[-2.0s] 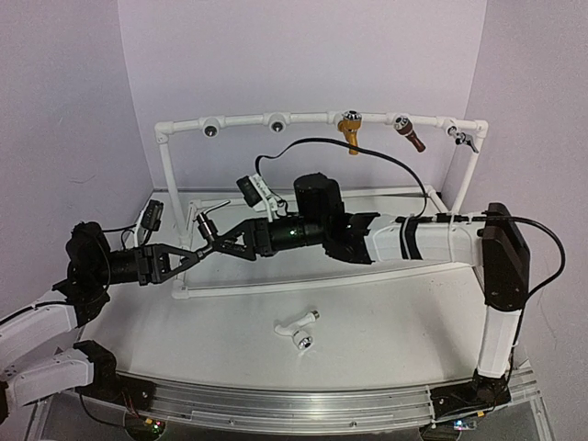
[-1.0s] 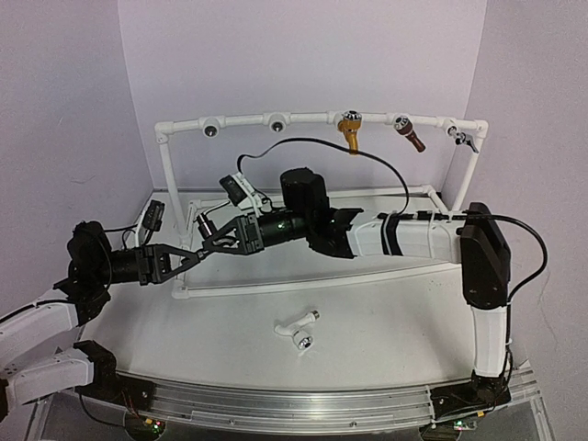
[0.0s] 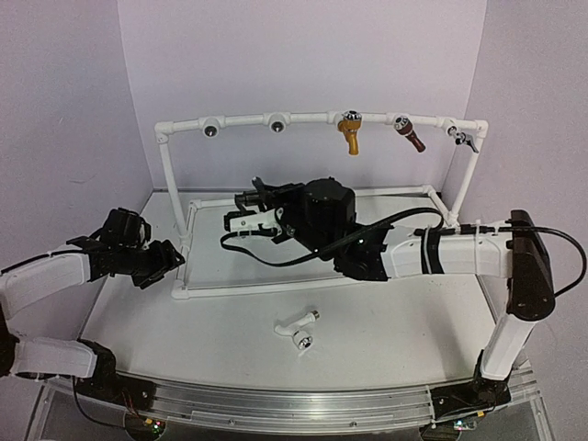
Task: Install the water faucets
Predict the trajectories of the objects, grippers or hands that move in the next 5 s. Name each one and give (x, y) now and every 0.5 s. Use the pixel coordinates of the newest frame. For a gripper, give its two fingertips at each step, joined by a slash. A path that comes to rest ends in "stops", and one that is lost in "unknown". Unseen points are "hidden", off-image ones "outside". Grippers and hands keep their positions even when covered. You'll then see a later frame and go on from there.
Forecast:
dark metal lever faucet: (255, 197) (260, 182) (264, 168) (267, 155) (269, 147) (268, 146) (267, 144) (267, 141) stops
robot's left gripper: (162, 274)/(183, 261) (165, 281)/(187, 273) (171, 283)/(187, 279) (174, 279)/(184, 277) stops
robot's right gripper: (257, 195)/(256, 187) (256, 177)/(253, 171) (265, 165)/(262, 159) (271, 150)/(268, 144) (273, 137)/(272, 130) (271, 142)/(270, 135) (269, 140)/(267, 132) (269, 136)/(268, 128) stops

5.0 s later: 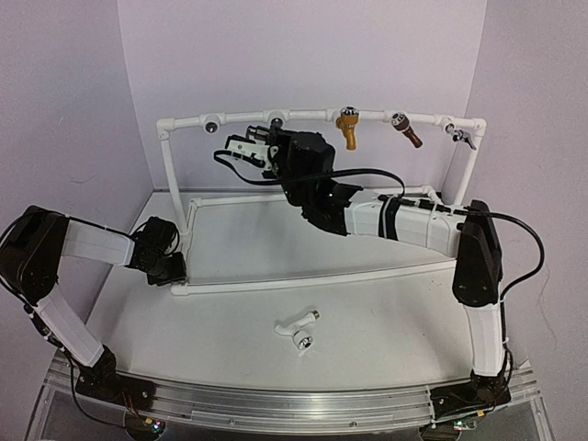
dark metal lever faucet: (266, 137) (266, 137) (266, 137) (268, 136) (269, 134) (271, 133) (273, 133) (276, 133) (279, 132) (281, 133) (283, 134)
robot's right gripper: (268, 133)/(270, 125) (266, 136)/(268, 128) (266, 136)/(269, 129) (266, 135)/(272, 128) (267, 132)/(274, 127) (268, 132)/(276, 127) (269, 131)/(277, 128) (270, 131)/(278, 129) (270, 129)/(279, 129) (274, 128)/(282, 131) (274, 128)/(281, 134)

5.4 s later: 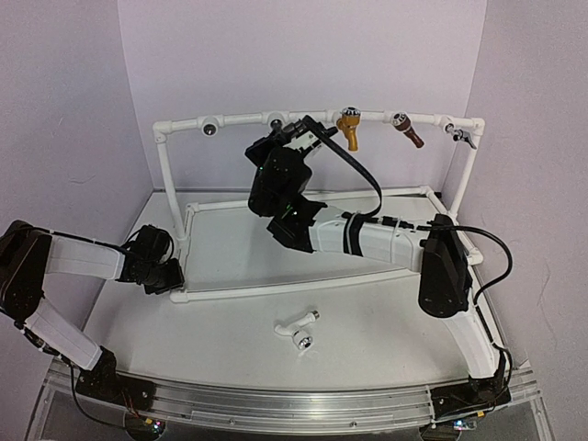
dark metal lever faucet: (284, 135) (283, 142) (280, 155) (254, 176) (241, 183) (258, 163) (266, 153) (267, 152) (268, 152) (271, 149) (270, 148)
robot's right gripper: (273, 128)/(279, 134) (273, 130)/(276, 137) (271, 145)/(278, 150) (240, 193)/(246, 185) (237, 183)/(233, 177) (265, 154)/(261, 147) (269, 147)/(265, 140) (270, 147)/(266, 140) (272, 147)/(267, 140) (275, 140)/(270, 133) (275, 140)/(271, 133)

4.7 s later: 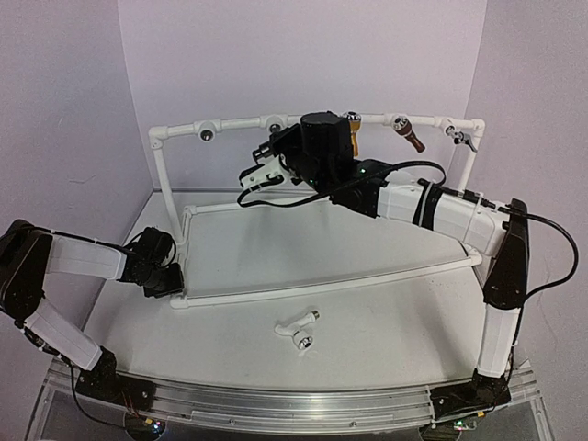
dark metal lever faucet: (272, 148) (269, 148) (267, 145) (266, 142) (264, 140) (264, 139) (264, 138) (264, 136) (264, 134) (266, 130) (270, 126)
robot's right gripper: (276, 140)/(271, 133) (272, 142)/(267, 135) (271, 138)/(266, 131) (270, 135)/(267, 128) (269, 134)/(266, 126) (269, 134)/(267, 125) (268, 135)/(267, 126) (267, 134)/(267, 126) (266, 133)/(268, 125) (265, 128)/(271, 121) (266, 125)/(275, 120)

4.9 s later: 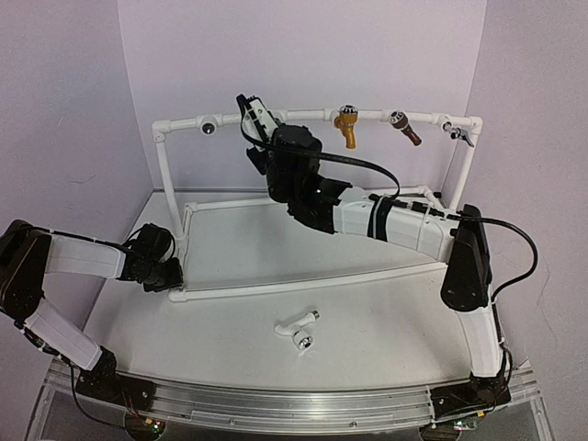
dark metal lever faucet: (269, 127) (273, 126) (278, 126) (281, 130) (283, 139) (272, 172) (265, 167) (259, 159) (265, 157) (270, 152) (271, 148)
robot's right gripper: (266, 125)/(275, 120) (269, 123)/(279, 121) (272, 123)/(281, 125) (274, 125)/(282, 130) (273, 131)/(282, 134) (262, 169)/(269, 162) (249, 168)/(247, 161) (261, 152)/(258, 146) (267, 155)/(264, 148) (277, 141)/(274, 134) (273, 143)/(271, 135)

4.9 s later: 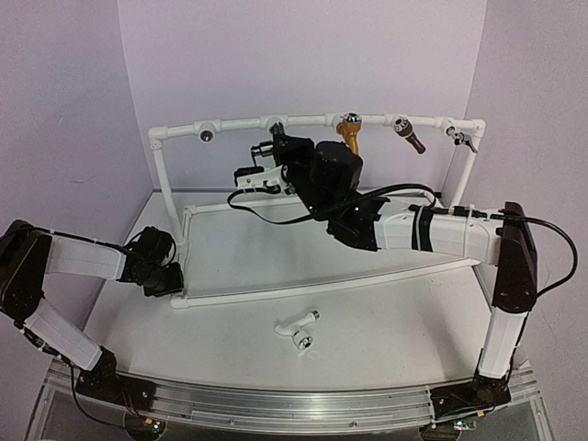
dark metal lever faucet: (272, 148) (269, 150) (265, 147) (265, 146) (266, 144) (266, 143) (266, 142) (266, 140) (266, 139) (268, 136) (270, 134)

